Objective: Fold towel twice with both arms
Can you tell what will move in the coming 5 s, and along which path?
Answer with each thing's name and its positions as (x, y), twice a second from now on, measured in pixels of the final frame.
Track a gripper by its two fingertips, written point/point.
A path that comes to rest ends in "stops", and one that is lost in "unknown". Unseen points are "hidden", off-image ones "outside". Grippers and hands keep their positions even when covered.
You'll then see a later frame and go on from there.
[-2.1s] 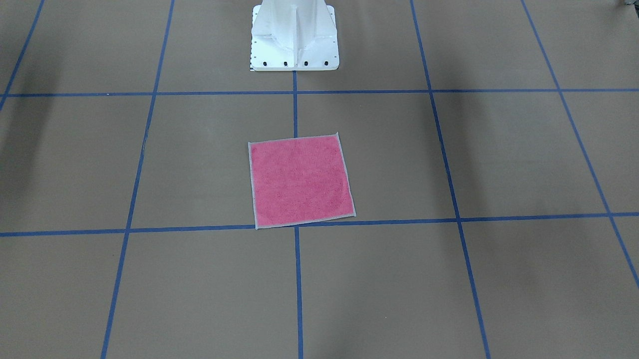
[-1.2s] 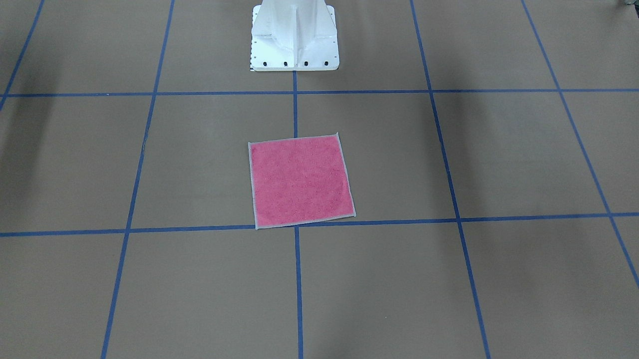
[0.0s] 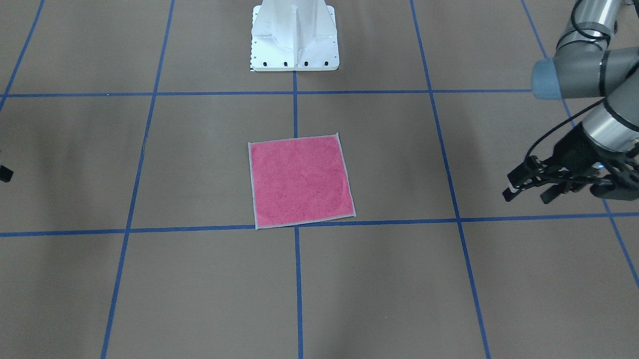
robot's left gripper: (540, 200)/(505, 197) (446, 176)/(420, 179) (384, 145)/(362, 150) (357, 134)/(334, 137) (346, 135)/(326, 139) (341, 136)/(322, 139) (339, 135)/(321, 138) (336, 137)/(320, 139) (329, 136)/(322, 137) stops
robot's right gripper: (12, 179)/outside (114, 174)/(82, 181) (170, 153)/(143, 159) (205, 145)/(176, 153) (219, 144)/(191, 152) (221, 144)/(193, 152) (221, 143)/(193, 152) (221, 143)/(193, 152) (221, 143)/(193, 152) (221, 144)/(193, 152) (226, 143)/(198, 151)

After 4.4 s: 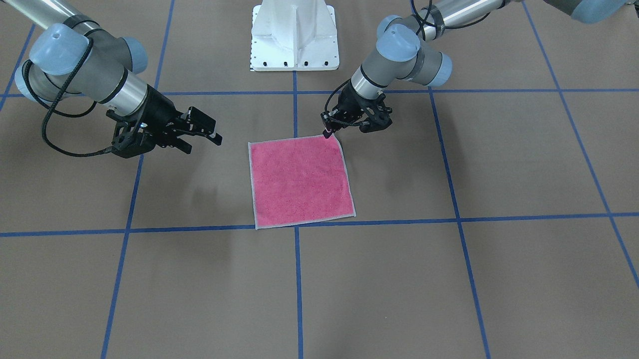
robot's right gripper: (221, 144)/(193, 152) (223, 143)/(194, 151) (243, 148)/(215, 154) (258, 150)/(230, 155) (265, 146)/(240, 151) (271, 146)/(245, 149) (269, 147)/(244, 149) (269, 147)/(246, 149) (268, 147)/(247, 149) stops

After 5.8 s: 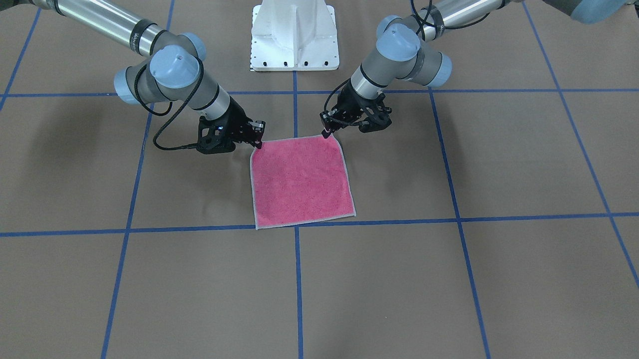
pink and grey towel: (301, 181) (301, 182) (302, 184) (303, 192) (304, 199) stops
robot's left gripper: (324, 137)/(324, 137) (323, 137)/(323, 137) (327, 149)/(327, 149) (332, 171)/(332, 171) (338, 188)/(338, 188) (341, 191)/(341, 191) (343, 193)/(343, 193) (343, 193)/(343, 193) (340, 193)/(340, 193) (346, 190)/(333, 195) (357, 189)/(333, 198)
robot's right gripper: (261, 148)/(261, 148) (265, 149)/(265, 149) (266, 158)/(265, 158) (266, 175)/(266, 175) (271, 192)/(270, 192) (265, 201)/(265, 201) (264, 204)/(263, 204) (264, 209)/(264, 209) (268, 209)/(268, 209) (276, 210)/(259, 209) (276, 212)/(245, 209)

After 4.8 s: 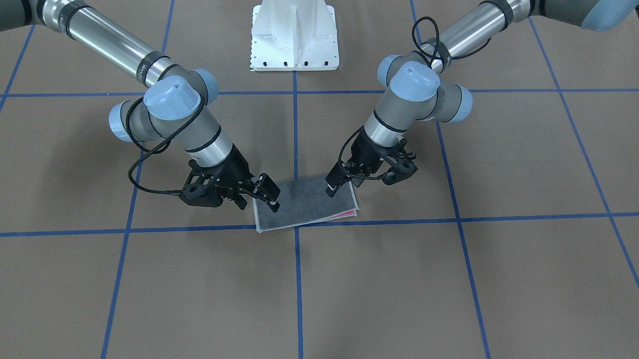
pink and grey towel: (305, 200) (305, 200) (305, 200) (305, 200) (305, 200) (305, 200) (305, 193) (305, 178) (311, 165) (319, 151) (323, 144)
robot's left gripper: (353, 187)/(330, 195) (371, 195)/(346, 205) (393, 199)/(368, 211) (399, 201)/(374, 213) (399, 200)/(375, 212) (399, 201)/(375, 213) stops
robot's right gripper: (277, 211)/(248, 209) (274, 209)/(244, 205) (276, 197)/(247, 190) (275, 193)/(245, 187) (270, 195)/(248, 190) (265, 195)/(253, 193) (262, 180)/(261, 180) (277, 148)/(277, 148) (308, 113)/(308, 113) (327, 107)/(325, 107) (341, 102)/(322, 104)

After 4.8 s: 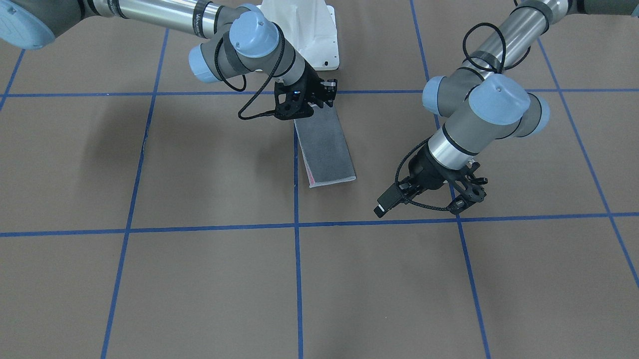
robot's left gripper: (403, 203)/(379, 214) (403, 203)/(379, 214) (401, 195)/(377, 206) (376, 148)/(356, 157) (355, 111)/(334, 116) (344, 100)/(324, 105) (336, 99)/(319, 103) (333, 102)/(319, 106) (327, 104)/(321, 106) (319, 103)/(319, 103) (314, 113)/(313, 113)
robot's right gripper: (335, 104)/(325, 105) (339, 108)/(308, 111) (278, 141)/(247, 143) (223, 170)/(192, 172) (215, 177)/(183, 178) stops

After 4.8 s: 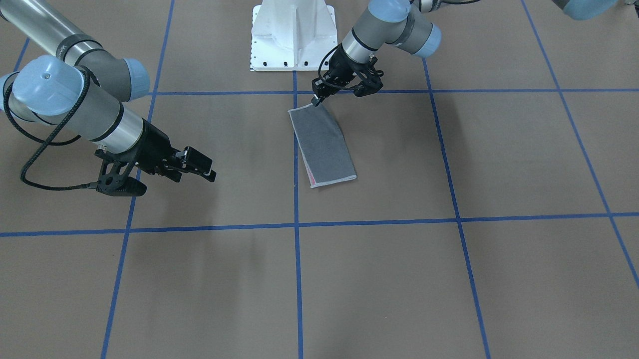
pink and grey towel: (323, 145) (328, 155) (333, 165) (335, 171) (335, 173) (337, 177) (340, 181) (343, 184) stops
robot's left gripper: (314, 105)/(314, 105) (323, 134)/(322, 135) (341, 161)/(341, 162) (335, 161)/(335, 161) (335, 165)/(335, 165) (344, 178)/(344, 178) (350, 187)/(350, 188) (353, 201)/(353, 201) (360, 195)/(350, 210) (354, 204)/(342, 221) (355, 214)/(344, 232)
robot's right gripper: (214, 179)/(182, 180) (215, 180)/(182, 181) (214, 184)/(182, 184) (214, 188)/(182, 188) (214, 189)/(182, 189) (213, 190)/(181, 190) (211, 193)/(179, 192) (210, 195)/(178, 194) stops

